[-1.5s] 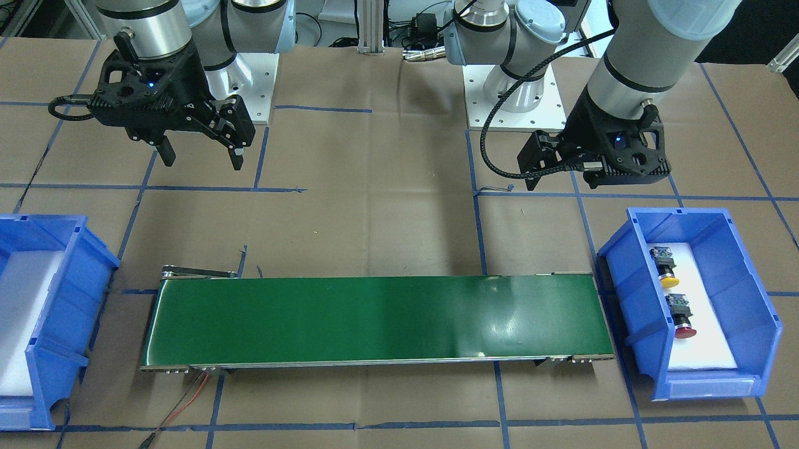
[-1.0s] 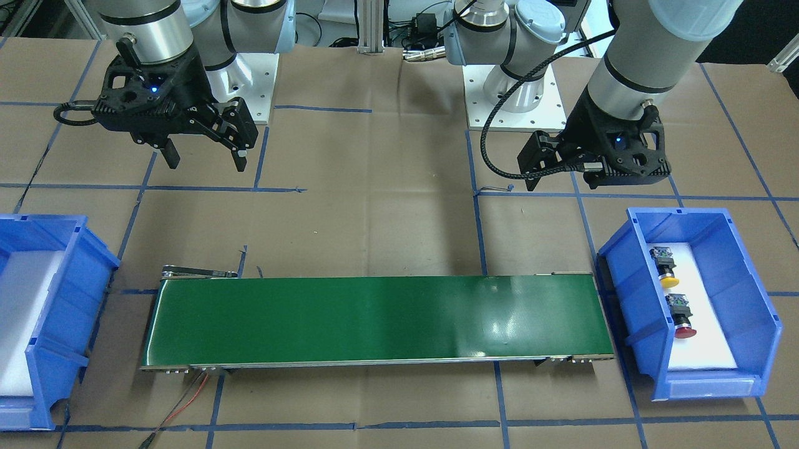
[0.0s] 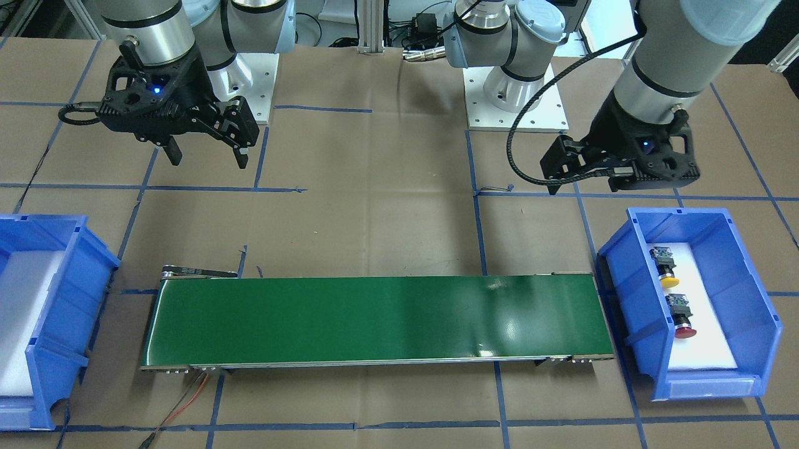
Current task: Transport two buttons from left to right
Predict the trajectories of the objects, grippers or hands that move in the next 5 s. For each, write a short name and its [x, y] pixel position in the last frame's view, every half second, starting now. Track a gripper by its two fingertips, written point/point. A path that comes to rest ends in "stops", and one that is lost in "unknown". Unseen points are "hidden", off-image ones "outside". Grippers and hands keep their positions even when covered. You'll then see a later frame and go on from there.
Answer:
yellow push button: [665, 267] [665, 267] [665, 267] [665, 267] [665, 267] [665, 267] [665, 267] [666, 268] [674, 268] [710, 263] [725, 258]
robot's left gripper: [607, 187]/[551, 190] [699, 190]/[647, 195] [754, 188]/[709, 189] [741, 208]/[697, 209] [708, 236]/[666, 235] [701, 251]/[658, 248] [692, 255]/[652, 253] [680, 257]/[642, 255] [674, 261]/[655, 260] [706, 263]/[687, 263] [740, 233]/[719, 233]

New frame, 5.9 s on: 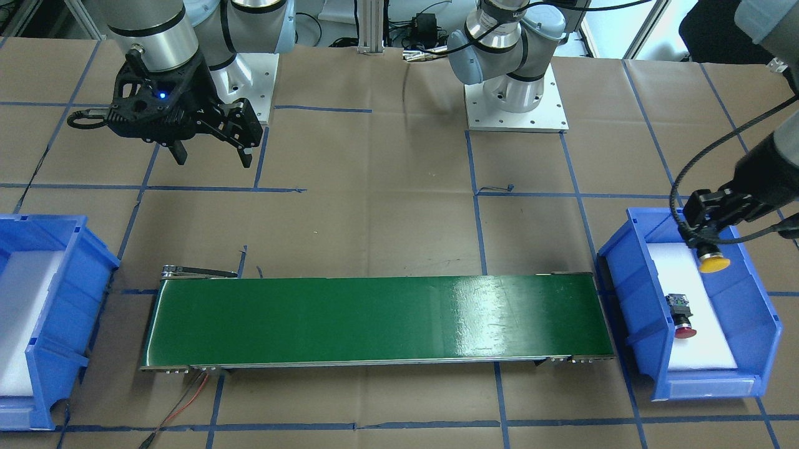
yellow push button: [709, 252] [588, 276] [561, 297] [547, 313] [535, 314] [523, 314] [511, 314] [497, 315] [485, 316] [475, 316] [463, 316]
robot's left gripper: [665, 238]/[643, 241] [576, 261]/[554, 263] [557, 290]/[536, 291] [557, 300]/[535, 301] [594, 290]/[545, 294] [633, 258]/[579, 262] [705, 262]/[651, 264] [763, 267]/[713, 265] [749, 291]/[702, 289] [730, 306]/[685, 305] [708, 309]/[666, 309]

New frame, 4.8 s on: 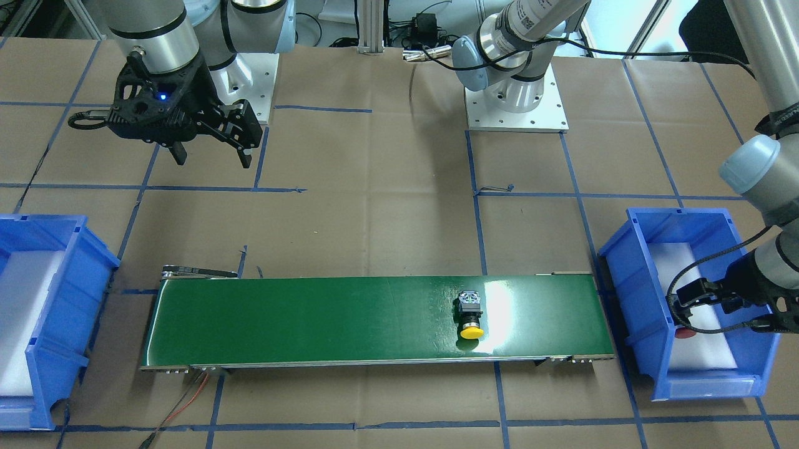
yellow push button: [469, 316] [456, 316] [443, 316] [431, 317] [418, 317] [405, 317] [391, 317] [377, 317] [368, 318] [357, 318] [342, 318]
red push button: [680, 316] [691, 316] [701, 316] [712, 316] [730, 289] [710, 280] [653, 289] [596, 299] [585, 306] [577, 312] [571, 316]
robot's left gripper: [718, 309]/[674, 308] [703, 309]/[663, 309] [694, 314]/[674, 314] [716, 312]/[696, 312] [747, 276]/[725, 275] [716, 272]/[693, 272] [642, 280]/[618, 282] [603, 286]/[581, 289] [587, 296]/[566, 298] [581, 307]/[561, 309] [591, 309]/[559, 311]

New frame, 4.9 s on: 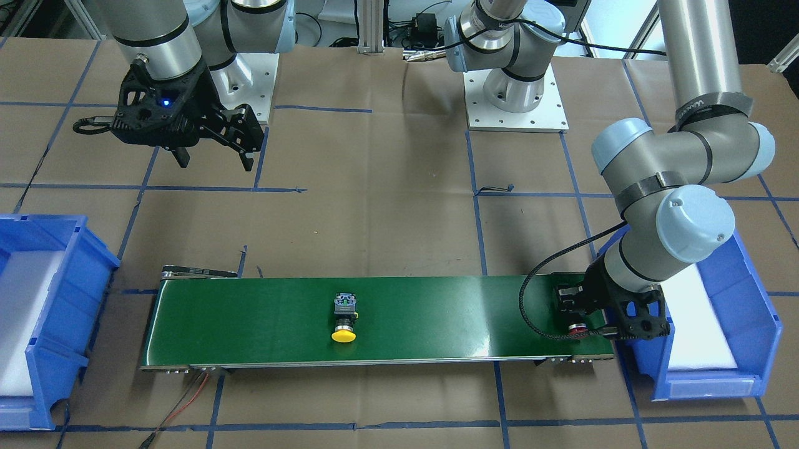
yellow push button: [345, 318] [330, 318] [315, 318] [301, 319] [286, 319] [272, 319] [258, 320] [244, 321] [229, 322] [201, 319] [185, 317]
red push button: [574, 316] [559, 317] [543, 318] [529, 318] [516, 318] [504, 318] [491, 319] [479, 319] [466, 319] [456, 319] [444, 320]
robot's left gripper: [585, 309]/[560, 311] [618, 304]/[569, 308] [624, 253]/[570, 256] [592, 188]/[536, 189] [583, 182]/[527, 182] [582, 188]/[526, 188] stops
robot's right gripper: [248, 167]/[190, 163] [248, 166]/[190, 163] [249, 171]/[191, 168] [250, 224]/[192, 221] [252, 274]/[196, 271] [257, 310]/[202, 306] [273, 309]/[221, 307] [275, 307]/[227, 304] [246, 318]/[212, 315] [216, 317]/[192, 316] [104, 283]/[76, 282]

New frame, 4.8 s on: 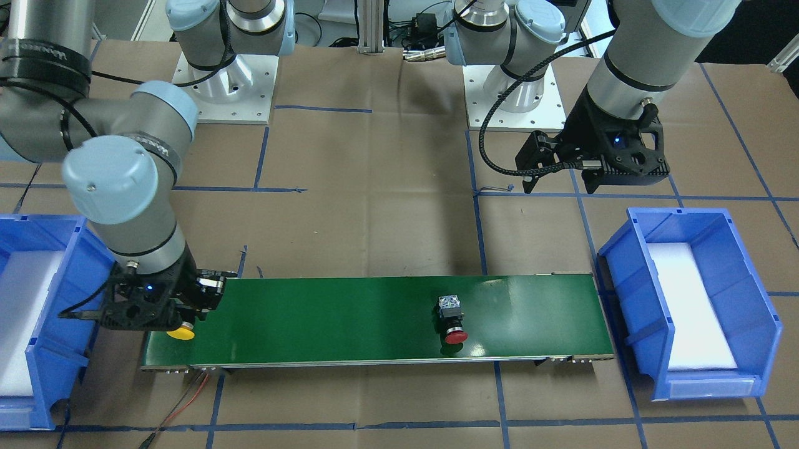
yellow push button: [185, 317] hidden hidden hidden hidden [41, 278] stops
red push button: [451, 319] [436, 320] [421, 321] [408, 321] [395, 321] [382, 322] [371, 322] [360, 322] [347, 322] [332, 323] [318, 323]
robot's right gripper: [170, 301]/[144, 300] [26, 269]/outside outside [40, 290]/[17, 293] [54, 283]/[32, 285] [57, 277]/[33, 279] [59, 274]/[13, 278] [13, 270]/outside [6, 245]/outside [121, 244]/[54, 242] [182, 243]/[117, 239]

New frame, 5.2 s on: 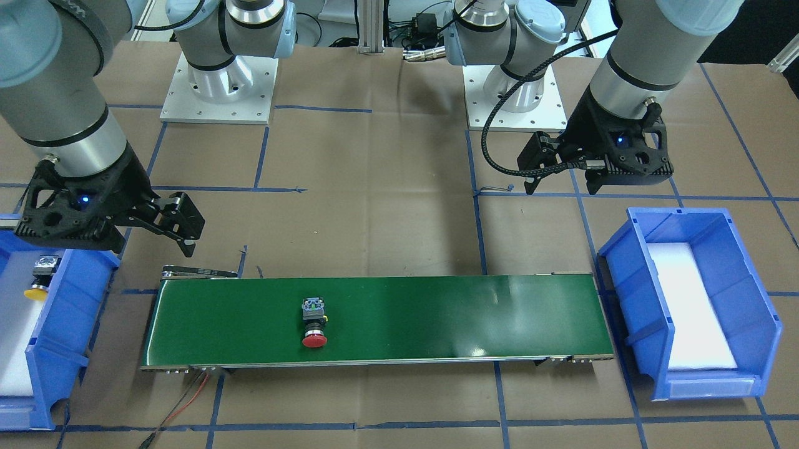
red push button: [313, 323] [301, 323] [289, 324] [277, 324] [262, 325] [248, 326] [219, 325] [83, 306] [6, 301] [5, 314] [4, 327]
robot's right gripper: [190, 249]/[126, 246] [226, 269]/[167, 266] [246, 299]/[190, 297] [274, 316]/[220, 313] [283, 322]/[231, 318] [280, 319]/[236, 317] [240, 320]/[215, 318] [115, 296]/[85, 293] outside outside [4, 325]/outside

